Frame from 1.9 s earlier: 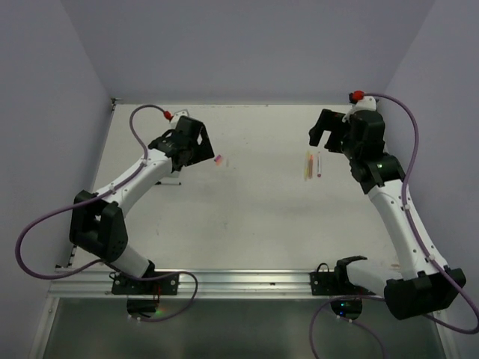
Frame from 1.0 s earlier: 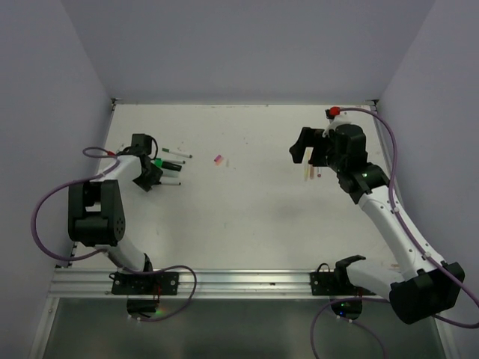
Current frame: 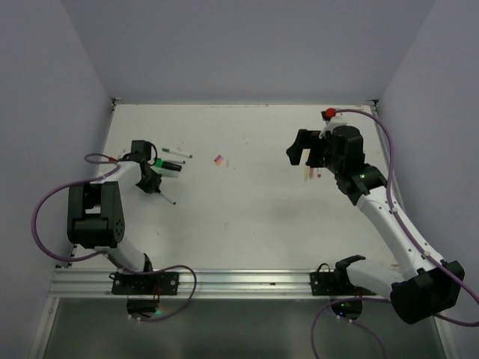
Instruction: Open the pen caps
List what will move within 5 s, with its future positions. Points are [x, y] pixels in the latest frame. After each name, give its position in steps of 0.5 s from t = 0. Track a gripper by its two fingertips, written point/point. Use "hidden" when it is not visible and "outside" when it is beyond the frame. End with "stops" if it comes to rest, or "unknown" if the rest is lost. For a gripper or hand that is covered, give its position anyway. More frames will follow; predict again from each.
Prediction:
thin white pen with black tip: [166, 197] [188, 187] [213, 184] [226, 182] [230, 182] [232, 182] [233, 179] [236, 171] [246, 198] [256, 195] hidden
small black pen cap: [157, 190] [181, 176] [208, 173] hidden [225, 172] [226, 172] [227, 168] [230, 160] [183, 109] [189, 103] [235, 142]
robot's left gripper: [154, 190]/[156, 188] [178, 173]/[180, 171] [213, 168]/[215, 167] [219, 166]/[221, 165] [223, 166]/[229, 165] [227, 166]/[227, 166] [226, 156]/[226, 156] [228, 149]/[228, 148] [173, 98]/[174, 97] [181, 87]/[182, 86] [237, 137]/[238, 137]
robot's right gripper: [288, 150]/[313, 149] [241, 184]/[261, 172] [215, 195]/[230, 186] [223, 187]/[225, 186] [227, 187]/[229, 186] [228, 188]/[230, 186] [229, 182]/[231, 181] [232, 176]/[234, 175] [246, 207]/[247, 206] [253, 206]/[255, 204] [282, 171]/[284, 171]

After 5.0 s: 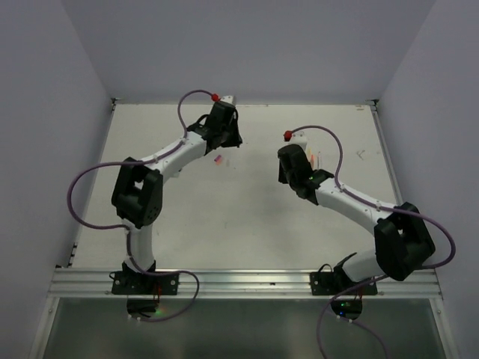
small black pen cap: [239, 145] [234, 162] [232, 164] stops
pale green highlighter: [165, 173] hidden [165, 173] [165, 173] [165, 173] [165, 173] [165, 173] [165, 173] [162, 185] [183, 182] [208, 178]
robot's left gripper: [238, 141]/[239, 141] [234, 159]/[235, 159] [231, 162]/[234, 162] [229, 163]/[235, 163] [224, 154]/[238, 153] [200, 155]/[220, 151] [149, 174]/[164, 160] [147, 177]/[158, 165] [153, 179]/[157, 175] [171, 180]/[175, 177] [206, 170]/[210, 169]
robot's right gripper: [284, 170]/[286, 170] [295, 170]/[297, 171] [296, 172]/[298, 172] [296, 169]/[303, 170] [296, 149]/[310, 151] [296, 145]/[314, 147] [285, 155]/[309, 157] [282, 157]/[306, 158] [281, 158]/[305, 159] [250, 177]/[272, 169] [218, 197]/[235, 187]

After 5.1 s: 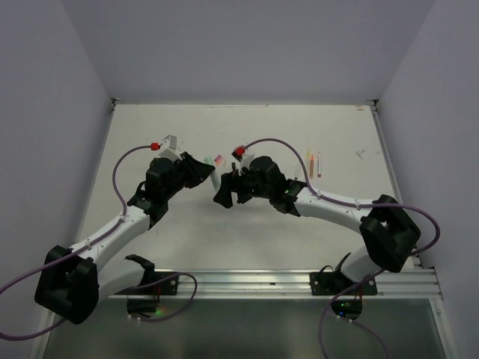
pale green highlighter: [214, 177] [217, 175] [218, 176] [216, 180] [215, 184] [217, 184] [215, 185] [214, 186] [213, 185] [214, 184] [221, 187]
robot's left gripper: [209, 169]/[213, 167] [213, 169]/[217, 167] [211, 166]/[223, 165] [217, 163]/[221, 170] [219, 168]/[220, 175] [221, 173]/[220, 176] [220, 171]/[220, 175] [220, 168]/[220, 171] [219, 168]/[220, 170] [220, 164]/[220, 166] [217, 143]/[217, 146]
robot's right gripper: [215, 198]/[231, 189] [213, 188]/[221, 184] [218, 187]/[221, 186] [213, 193]/[215, 191] [213, 197]/[214, 195] [215, 196]/[216, 193] [214, 199]/[215, 196] [213, 200]/[214, 197] [212, 199]/[213, 197] [212, 198]/[213, 196] [222, 208]/[223, 206]

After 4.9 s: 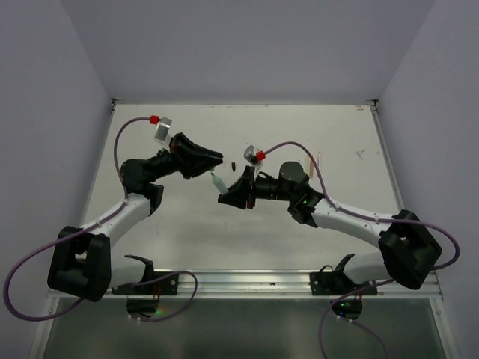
pale green highlighter: [219, 184] [228, 208] hidden hidden [297, 168] stops
pale green highlighter cap: hidden [204, 142] [222, 151] [238, 159] [239, 165] stops
robot's left gripper: [221, 154]/[221, 157] [208, 123]/[209, 125] [232, 123]/[235, 123] [241, 156]/[245, 156] [242, 164]/[246, 163] [242, 163]/[246, 163] [241, 163]/[245, 162] [239, 162]/[244, 162] [235, 161]/[243, 161] [218, 139]/[239, 136] [159, 162]/[177, 149]
robot's right gripper: [218, 200]/[219, 197] [231, 220]/[233, 218] [270, 172]/[273, 172] [286, 169]/[289, 170] [290, 170]/[293, 171] [292, 169]/[300, 171] [292, 167]/[301, 169] [292, 160]/[304, 162] [290, 160]/[304, 163] [288, 154]/[309, 157] [282, 153]/[306, 157]

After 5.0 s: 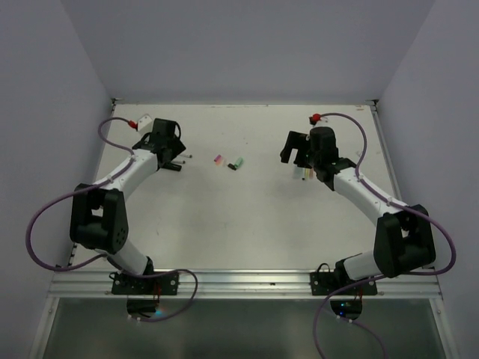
black highlighter with green tip: [169, 166] [169, 166] [165, 171] [168, 179] [208, 179] [213, 175] [213, 176] [217, 176] [211, 184] [210, 186] [211, 187]
robot's left gripper: [158, 163]/[176, 150] [157, 172]/[168, 162] [160, 173]/[166, 167] [163, 181]/[168, 177] [204, 175]/[209, 173] [211, 171]/[215, 169] [211, 174]/[215, 172] [204, 168]/[215, 166] [215, 164]/[219, 168] [216, 168]/[217, 171] [217, 169]/[217, 171]
robot's right gripper: [282, 154]/[305, 157] [280, 154]/[303, 157] [277, 156]/[299, 159] [260, 158]/[279, 158] [217, 187]/[231, 178] [209, 196]/[223, 188] [211, 184]/[216, 182] [218, 185]/[220, 184] [211, 193]/[212, 191] [211, 196]/[212, 194] [213, 197]/[214, 195]

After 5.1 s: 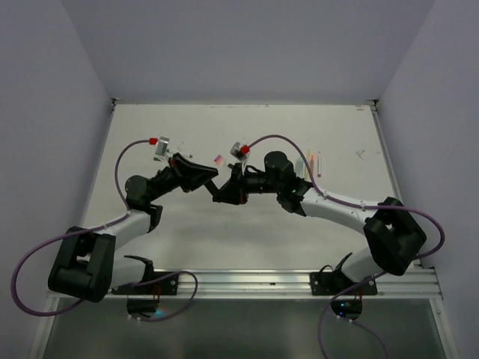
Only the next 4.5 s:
black highlighter with green tip: [212, 188] [215, 183] [219, 179] [222, 175] [223, 178] [230, 208] [242, 182] hidden hidden hidden
robot's left gripper: [217, 170]/[217, 171] [217, 165]/[217, 166] [222, 159]/[222, 161] [222, 153]/[222, 154] [222, 151]/[223, 152] [177, 107]/[178, 107] [219, 101]/[221, 101] [246, 152]/[249, 152] [250, 167]/[253, 167] [247, 164]/[250, 165]
robot's right gripper: [213, 197]/[214, 195] [213, 196]/[213, 195] [221, 190]/[222, 188] [224, 186]/[224, 184] [225, 186]/[225, 184] [235, 219]/[235, 218] [260, 173]/[262, 172] [282, 169]/[285, 170] [288, 171]/[290, 171] [290, 171]/[293, 172]

